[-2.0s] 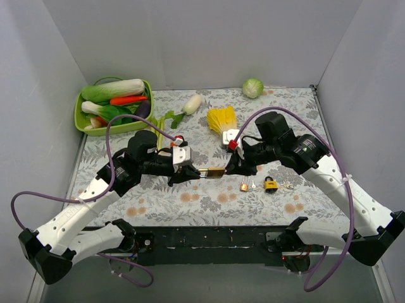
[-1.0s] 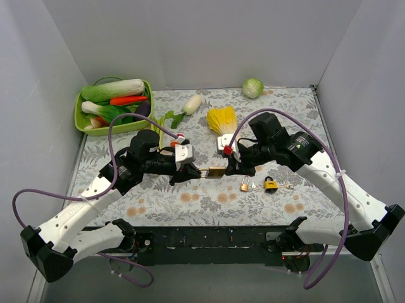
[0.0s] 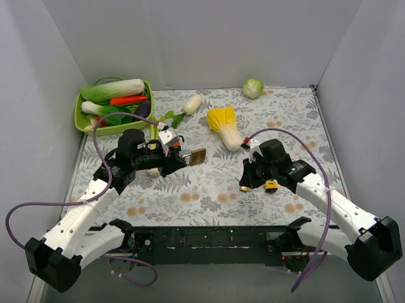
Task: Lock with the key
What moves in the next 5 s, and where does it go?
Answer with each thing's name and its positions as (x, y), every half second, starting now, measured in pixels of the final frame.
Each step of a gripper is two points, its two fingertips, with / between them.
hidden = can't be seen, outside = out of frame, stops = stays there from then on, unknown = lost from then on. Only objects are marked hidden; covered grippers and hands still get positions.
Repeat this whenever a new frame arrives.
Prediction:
large brass padlock: (194, 157) (190, 160) (190, 162) (189, 164) (190, 169) (197, 174) (202, 171) stops
small silver key: (239, 181) (230, 187) hidden hidden (230, 185) stops
robot's left gripper: (186, 162)/(187, 164) (183, 165)/(184, 166) (181, 168)/(182, 170) (180, 169)/(181, 171) (181, 172)/(182, 174) (190, 177)/(191, 179) (195, 174)/(196, 175) (198, 171)/(198, 172) (198, 171)/(199, 171) (199, 171)/(199, 171) (197, 168)/(201, 170)
robot's right gripper: (240, 183)/(240, 183) (231, 190)/(231, 190) (231, 188)/(231, 188) (230, 187)/(232, 187) (220, 179)/(234, 181) (222, 161)/(234, 142) (212, 174)/(214, 150) (205, 182)/(205, 158) (205, 181)/(206, 157) (204, 178)/(205, 159) (206, 179)/(208, 162)

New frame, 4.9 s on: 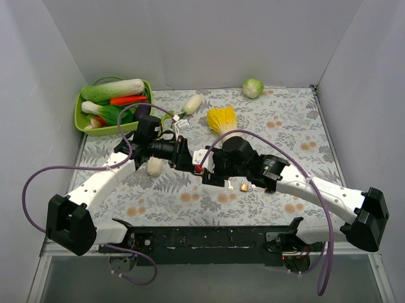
large brass padlock: (202, 170) (217, 178) (221, 183) (216, 184) stops
orange and black padlock: hidden (177, 145) (177, 145) (177, 145) (177, 145) (177, 145) (177, 145) (177, 145) (177, 145) (177, 145) (180, 126)
black-headed keys on ring: hidden (183, 157) (183, 157) (183, 157) (183, 157) (183, 157) (183, 157) (183, 157) (183, 157) (183, 157) (184, 138)
robot's left gripper: (199, 169)/(201, 171) (169, 148)/(180, 146) (162, 144)/(176, 142) (156, 144)/(171, 141) (156, 147)/(170, 144) (156, 148)/(170, 144) (158, 143)/(172, 140) (172, 145)/(187, 142) (168, 143)/(183, 141) (171, 147)/(180, 146) (176, 132)/(185, 128)
robot's right gripper: (205, 178)/(206, 159) (216, 184)/(226, 173) (214, 186)/(229, 182) (210, 189)/(225, 188) (209, 188)/(224, 188) (206, 187)/(224, 188) (198, 169)/(216, 167) (210, 149)/(230, 142) (215, 158)/(232, 148) (213, 164)/(229, 153) (206, 153)/(220, 144)

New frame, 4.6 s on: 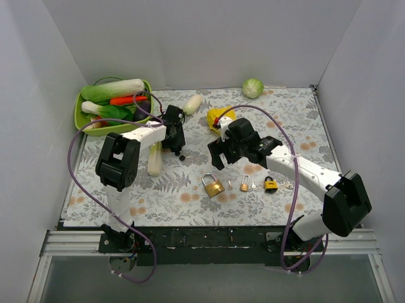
orange and black padlock: (177, 145) (181, 122) (185, 114) hidden hidden hidden hidden (197, 116) (199, 136) (201, 144) (202, 143)
black-headed keys on ring: (183, 157) (184, 134) (187, 128) (190, 125) (194, 124) (194, 123) (195, 122) hidden (222, 147) hidden (218, 152)
robot's left gripper: (171, 147)/(180, 146) (177, 124)/(186, 120) (184, 115)/(192, 109) (185, 114)/(192, 107) (188, 113)/(193, 105) (188, 111)/(192, 102) (186, 111)/(192, 99) (165, 114)/(177, 103) (177, 131)/(180, 144) (189, 137)/(191, 149) (192, 143)/(192, 144)
robot's right gripper: (213, 163)/(229, 152) (201, 149)/(214, 140) (189, 130)/(200, 124) (189, 120)/(202, 117) (188, 112)/(196, 110) (186, 108)/(196, 107) (189, 107)/(191, 107) (205, 117)/(208, 116) (206, 139)/(206, 136) (208, 146)/(208, 143) (208, 145)/(208, 141)

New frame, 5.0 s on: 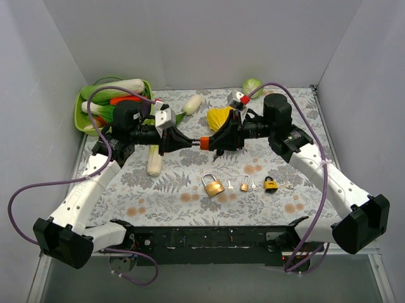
orange and black padlock: (202, 143) (204, 141) (205, 140) (205, 139) (205, 140) (205, 141) (204, 143) (202, 148) (202, 148) (198, 147) (177, 135)
black-headed keys on ring: (219, 152) hidden hidden hidden hidden (223, 150) (223, 152) (218, 152) (219, 153) (222, 153) (223, 165)
robot's left gripper: (192, 143)/(192, 144) (194, 142)/(194, 143) (195, 143)/(195, 144) (195, 142)/(195, 144) (196, 141)/(196, 143) (201, 144)/(201, 145) (198, 145)/(198, 146) (194, 150)/(194, 151) (194, 150)/(194, 151) (192, 151)/(192, 152) (169, 140)/(170, 141)
robot's right gripper: (208, 144)/(208, 141) (211, 149)/(212, 134) (212, 151)/(212, 138) (211, 143)/(211, 142) (210, 144)/(210, 139) (209, 146)/(209, 141) (210, 148)/(210, 142) (220, 149)/(220, 141) (213, 152)/(213, 146) (213, 150)/(213, 150) (224, 149)/(224, 149)

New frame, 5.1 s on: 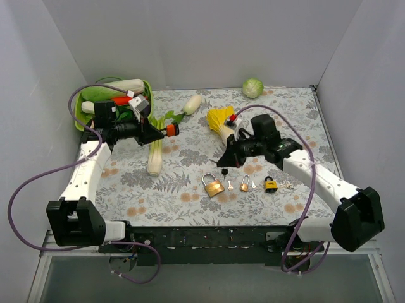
orange and black padlock: (170, 131) (165, 131) (164, 132) (163, 133) (163, 134) (163, 134) (163, 135) (164, 137) (164, 144) (164, 154) (168, 160)
black-headed keys on ring: (223, 170) (192, 189) (191, 190) (195, 189) (199, 187) (198, 188) (196, 192) (196, 191) (196, 188) stops
robot's left gripper: (164, 135)/(164, 135) (159, 136)/(159, 137) (157, 139)/(158, 140) (157, 140)/(157, 141) (157, 140)/(157, 141) (157, 140)/(158, 140) (157, 140)/(158, 141) (158, 143)/(158, 144) (158, 146)/(159, 146) (159, 157)/(159, 157) (162, 164)/(163, 164)
robot's right gripper: (217, 164)/(217, 164) (184, 186)/(184, 186) (183, 190)/(183, 190) (197, 185)/(197, 185) (199, 179)/(199, 179) (201, 178)/(201, 178) (193, 188)/(193, 188) (195, 183)/(195, 183) (188, 180)/(194, 176) (185, 168)/(191, 154) (174, 163)/(175, 143)

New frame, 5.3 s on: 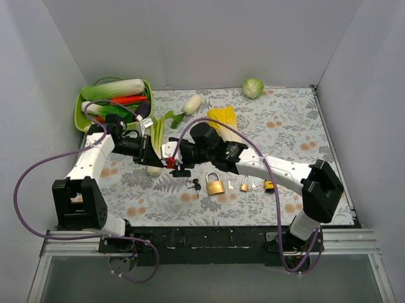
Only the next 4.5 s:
orange and black padlock: (170, 163) (170, 163) (170, 163) hidden hidden hidden hidden (175, 186) stops
robot's left gripper: (163, 165)/(164, 165) (163, 165)/(164, 165) (163, 165)/(164, 165) (160, 164)/(167, 164) (135, 137)/(152, 135) (131, 141)/(149, 137) (129, 142)/(148, 139) (131, 146)/(150, 142) (133, 132)/(150, 128) (157, 127)/(176, 128)
robot's right gripper: (169, 172)/(167, 152) (171, 171)/(170, 157) (171, 170)/(171, 155) (171, 170)/(171, 159) (180, 182)/(187, 176) (174, 192)/(183, 188) (173, 189)/(182, 185) (169, 191)/(183, 185) (177, 156)/(195, 151) (250, 119)/(269, 117)

